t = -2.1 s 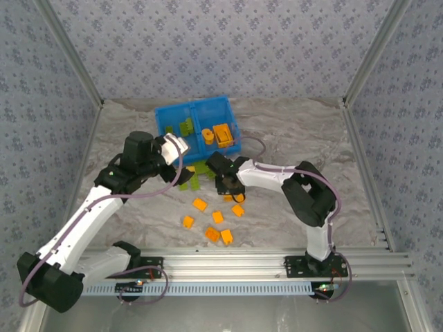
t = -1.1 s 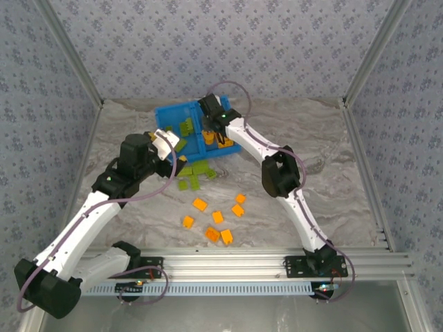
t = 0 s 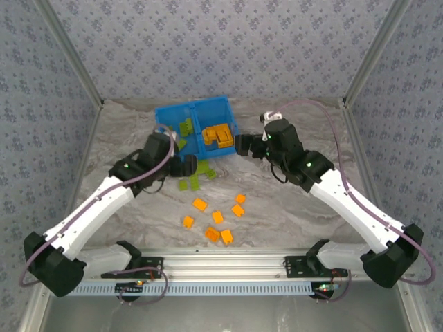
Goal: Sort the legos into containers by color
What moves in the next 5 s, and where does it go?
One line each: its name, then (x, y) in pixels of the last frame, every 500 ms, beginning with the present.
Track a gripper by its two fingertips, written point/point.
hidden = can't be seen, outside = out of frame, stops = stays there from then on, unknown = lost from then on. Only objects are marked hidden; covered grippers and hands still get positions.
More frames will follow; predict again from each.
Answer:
small orange lego brick: (188, 221) hidden hidden hidden hidden hidden (220, 121) stops
robot's left gripper: (167, 162)/(191, 162) (173, 219)/(194, 222) (183, 216)/(195, 221) (186, 214)/(191, 216) (205, 119)/(211, 120) (213, 106)/(219, 107) (211, 103)/(227, 107) (163, 107)/(191, 114) (142, 168)/(168, 177) (143, 171)/(170, 180) (130, 170)/(159, 177)
robot's right gripper: (240, 137)/(267, 136) (242, 147)/(268, 147) (246, 145)/(271, 145) (247, 144)/(273, 145) (252, 143)/(278, 145) (261, 145)/(287, 149) (257, 156)/(283, 158) (213, 168)/(236, 161) (202, 173)/(216, 167) (210, 176)/(216, 173) (175, 146)/(182, 143)

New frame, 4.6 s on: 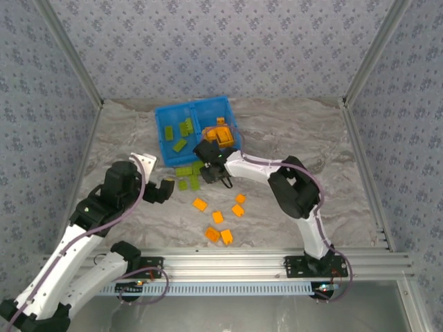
small green lego brick: (182, 185) (182, 185) (182, 185) (182, 185) hidden hidden hidden hidden hidden (189, 138) (189, 138)
robot's left gripper: (143, 171)/(170, 180) (130, 170)/(158, 177) (130, 170)/(159, 177) (140, 176)/(167, 178) (164, 189)/(184, 187) (173, 189)/(187, 187) (175, 167)/(182, 166) (178, 126)/(185, 125) (181, 136)/(191, 134) (171, 122)/(183, 120) (129, 153)/(158, 156)
robot's right gripper: (209, 175)/(216, 172) (172, 141)/(179, 138) (175, 152)/(184, 148) (179, 139)/(191, 135) (216, 152)/(242, 149) (231, 152)/(257, 152) (233, 152)/(259, 153) (239, 154)/(265, 156) (245, 157)/(271, 159) (231, 164)/(258, 164) (189, 180)/(210, 175)

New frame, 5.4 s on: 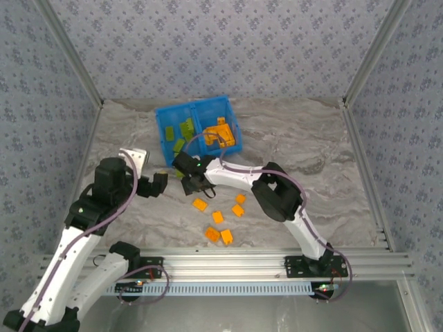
robot's left gripper: (136, 166)/(163, 173) (142, 164)/(168, 172) (133, 164)/(160, 170) (132, 163)/(160, 169) (133, 163)/(160, 170) (131, 163)/(158, 169) (134, 164)/(161, 170) (134, 164)/(161, 170) (147, 163)/(171, 172) (150, 165)/(173, 176) (151, 165)/(174, 177)
robot's right gripper: (191, 188)/(206, 183) (198, 187)/(205, 185) (183, 154)/(190, 152) (176, 145)/(184, 144) (175, 140)/(187, 138) (192, 193)/(207, 180) (195, 206)/(206, 195) (202, 202)/(208, 197) (213, 140)/(221, 137) (210, 123)/(217, 121) (207, 111)/(219, 110)

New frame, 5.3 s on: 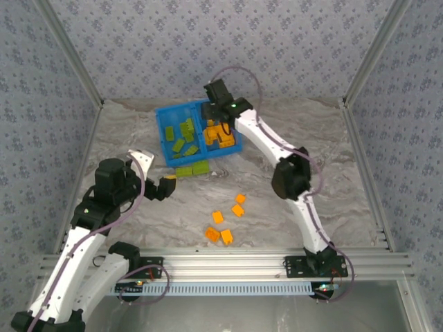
small orange lego brick: (240, 199) (240, 199) (240, 199) hidden hidden hidden (206, 126) stops
robot's left gripper: (151, 165)/(174, 177) (153, 165)/(175, 177) (154, 166)/(176, 177) (154, 166)/(176, 177) (154, 166)/(176, 177) (153, 165)/(175, 177) (152, 165)/(175, 177) (153, 166)/(175, 177) (184, 174)/(203, 185) (230, 201)/(245, 219) (230, 205)/(240, 221)
robot's right gripper: (207, 110)/(220, 109) (234, 174)/(252, 172) (233, 192)/(254, 200) (239, 197)/(248, 202) (243, 177)/(249, 179) (213, 112)/(220, 111) (207, 118)/(216, 118) (205, 103)/(217, 104) (242, 145)/(261, 143) (285, 158)/(311, 166) (286, 161)/(313, 169)

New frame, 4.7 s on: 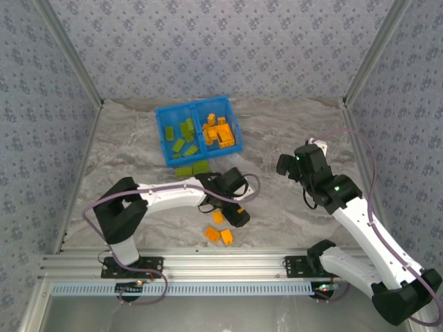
orange lego brick: (237, 210) hidden hidden hidden hidden (217, 123) (217, 123) (217, 123) (217, 123) hidden hidden
robot's left gripper: (229, 202)/(243, 219) (232, 205)/(240, 217) (236, 203)/(242, 210) (224, 112)/(231, 118) (211, 111)/(219, 116) (212, 109)/(224, 114) (180, 116)/(196, 124) (165, 147)/(189, 159) (165, 147)/(189, 160) (163, 149)/(186, 163) (163, 149)/(187, 164)
robot's right gripper: (286, 160)/(312, 168) (286, 161)/(313, 169) (287, 162)/(313, 171) (287, 163)/(314, 172) (288, 164)/(315, 173) (277, 172)/(302, 180) (229, 219)/(253, 211) (220, 242)/(237, 231) (230, 227)/(237, 223) (233, 142)/(241, 141) (209, 110)/(216, 109)

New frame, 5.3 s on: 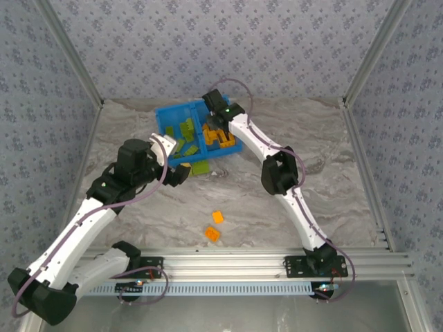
orange lego brick: (217, 216) (217, 216) (217, 216) (217, 216) (217, 216) hidden hidden hidden (213, 145) stops
robot's left gripper: (164, 150)/(187, 165) (166, 152)/(188, 167) (165, 152)/(187, 168) (166, 152)/(187, 168) (166, 153)/(187, 168) (166, 153)/(187, 168) (166, 152)/(187, 168) (166, 153)/(187, 168) (160, 169)/(184, 167) (171, 186)/(192, 182) (172, 174)/(191, 171)
robot's right gripper: (213, 122)/(223, 119) (216, 118)/(232, 114) (217, 183)/(234, 177) (210, 210)/(229, 203) (213, 216)/(222, 213) (216, 187)/(222, 185) (213, 105)/(220, 104) (203, 110)/(219, 106) (231, 99)/(259, 95) (252, 143)/(280, 142) (254, 142)/(282, 141)

